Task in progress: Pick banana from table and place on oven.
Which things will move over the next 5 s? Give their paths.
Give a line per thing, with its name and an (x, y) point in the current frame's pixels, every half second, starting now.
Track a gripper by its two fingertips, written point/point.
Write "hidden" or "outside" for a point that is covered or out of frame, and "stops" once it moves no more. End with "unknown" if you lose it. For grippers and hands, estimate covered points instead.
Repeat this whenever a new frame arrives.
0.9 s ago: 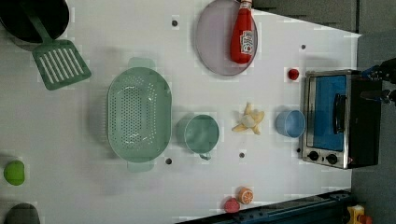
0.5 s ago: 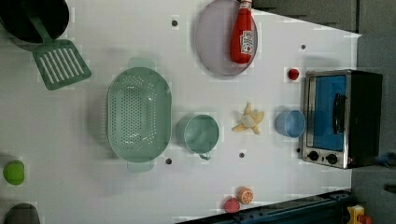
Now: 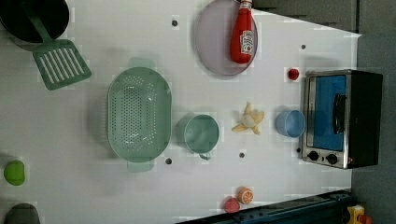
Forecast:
peeled toy banana: (249, 120) (249, 120) (249, 120) (249, 120) (252, 118) (257, 114) (292, 119) (331, 126) (369, 132) (379, 125) (373, 124)
black robot gripper: outside (284, 121)/(299, 142) (272, 113)/(286, 133) (256, 110)/(268, 127) (250, 110)/(261, 124) (255, 106)/(265, 115) (291, 111)/(301, 121) (332, 117)/(341, 127) (373, 124)/(381, 134) (379, 116)/(388, 127) (374, 113)/(383, 125)

